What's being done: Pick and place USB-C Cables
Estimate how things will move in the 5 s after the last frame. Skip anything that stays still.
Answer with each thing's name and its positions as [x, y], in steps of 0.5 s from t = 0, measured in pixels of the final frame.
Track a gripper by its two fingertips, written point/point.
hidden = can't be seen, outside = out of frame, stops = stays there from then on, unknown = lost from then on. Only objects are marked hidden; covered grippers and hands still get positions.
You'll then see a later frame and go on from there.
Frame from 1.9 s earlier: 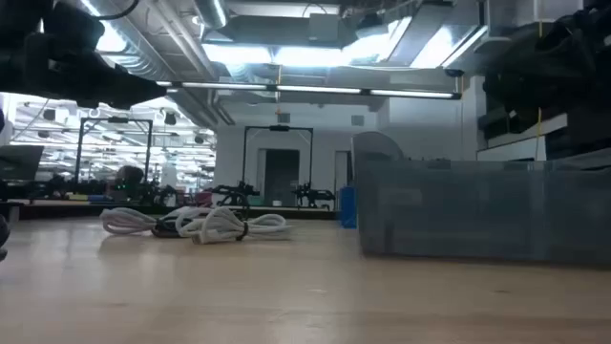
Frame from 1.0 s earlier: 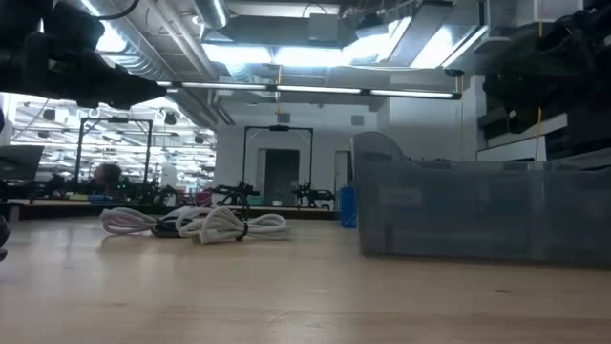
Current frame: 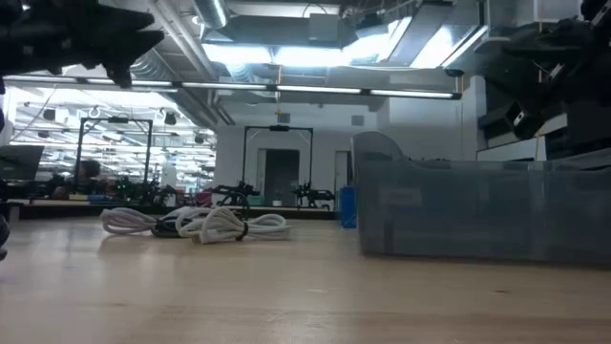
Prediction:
white coiled USB-C cable: [139, 222] [139, 222] [139, 222] [139, 222] [139, 222] [139, 222] [133, 220] [156, 200] [281, 113] [414, 103] [470, 189]
left gripper: [164, 35]/[154, 17] [165, 33]/[158, 14] [207, 23]/[203, 3] [190, 85]/[194, 69] [173, 148]/[184, 136] [156, 210]/[175, 203] [138, 223]/[148, 214] [153, 212]/[159, 205] [275, 125]/[282, 119] [410, 104]/[418, 93] [449, 117]/[459, 97]
right gripper: [476, 73]/[498, 47] [471, 86]/[481, 59] [470, 87]/[473, 66] [471, 89]/[472, 70] [472, 91]/[471, 74] stops

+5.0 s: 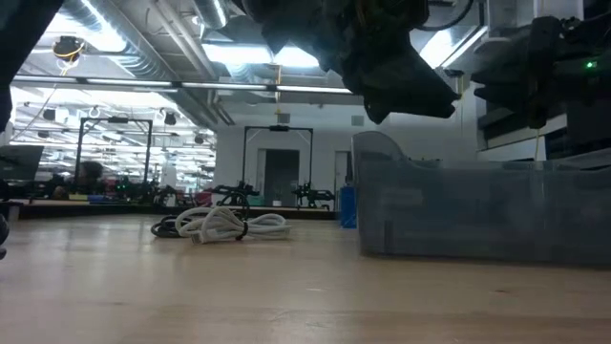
white coiled USB-C cable: [470, 189] [483, 226] stops
thin black coiled cable: [191, 226] [191, 226] [191, 226] [191, 226] [191, 226] [191, 226] [191, 226] [188, 226] [195, 220] [232, 192] [326, 193]
left gripper: [449, 117]/[459, 97] [335, 110]/[342, 99] [206, 171]/[213, 168] [204, 190]/[213, 188] [208, 201]/[215, 198] [200, 205]/[215, 202] [204, 202]/[212, 200] [176, 226]/[185, 220] [184, 224]/[191, 220] [220, 195]/[227, 191] [311, 162]/[318, 154]
right gripper: [474, 93]/[471, 77] [473, 95]/[470, 80] [473, 98]/[469, 84] [472, 101]/[468, 88] stops

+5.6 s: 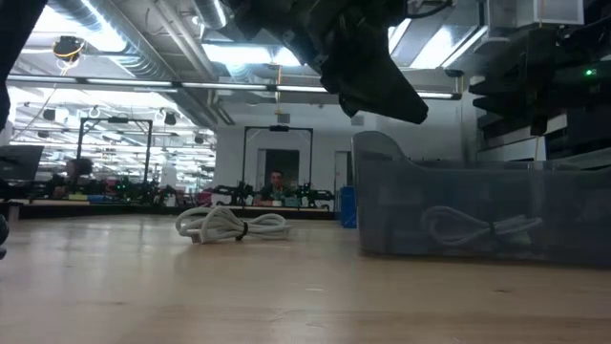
white coiled USB-C cable: [483, 226] [523, 228] stops
thin black coiled cable: [437, 193] [433, 217] stops
white coiled cable with black tie: [232, 225] [232, 225] [232, 225] [232, 225] [232, 225] [238, 228] [238, 229] [235, 229] [231, 229] [228, 229] [220, 229]
left gripper: [420, 123]/[427, 110] [371, 98]/[378, 88] [247, 102]/[256, 95] [221, 124]/[233, 118] [228, 172]/[241, 168] [234, 222]/[230, 217] [237, 234]/[230, 227] [232, 223]/[229, 216] [226, 208]/[228, 202] [221, 193]/[227, 188] [218, 228]/[219, 220]

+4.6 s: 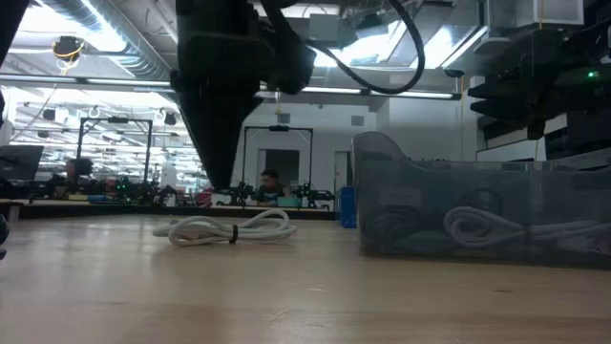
white coiled cable with black tie: [227, 229] [218, 229] [227, 165] [356, 106] [459, 96] [482, 149] [505, 201] [518, 233] stops
left gripper: [220, 190]/[227, 185] [218, 237]/[217, 228] [233, 177]/[236, 169] [362, 115]/[368, 106] [456, 82]/[463, 71] outside outside outside outside [60, 103]/[125, 75] outside

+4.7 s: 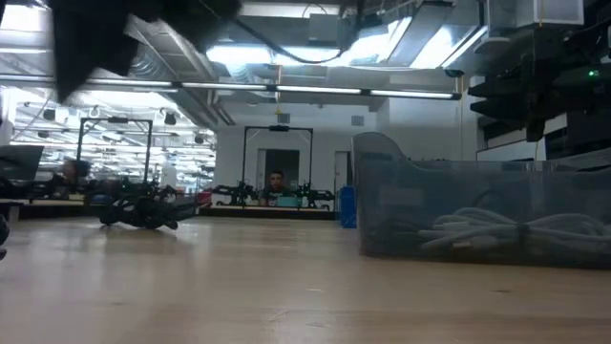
thick black coiled cable: [0, 236] [0, 236] [0, 236] [0, 236] [21, 235] [57, 195] [168, 162] [328, 133] [456, 132] [464, 200] [470, 218]
left gripper: [60, 103]/[125, 75] outside outside outside [0, 244]/[0, 229] [3, 205]/[14, 194] [112, 178]/[126, 167] [292, 159]/[304, 146] [437, 146]/[449, 129] [413, 126]/[429, 105] [289, 109]/[300, 99]

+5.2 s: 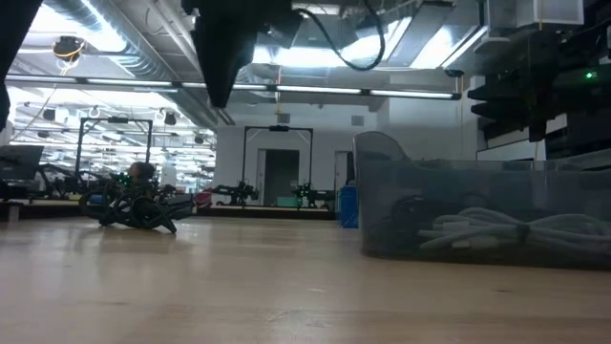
loosely bundled black cable: [137, 209] [137, 209] [137, 209] [137, 209] [140, 209] [170, 185] [278, 69] [362, 6] [414, 26] [437, 68] [432, 81]
left gripper: [218, 108]/[225, 105] [134, 121]/[145, 119] [93, 145]/[106, 142] [117, 184]/[129, 179] [139, 218]/[149, 211] [170, 201]/[176, 193] [282, 75]/[289, 69] [364, 8]/[372, 2] [416, 32]/[426, 25] [445, 79]/[457, 69] [444, 97]/[459, 84]

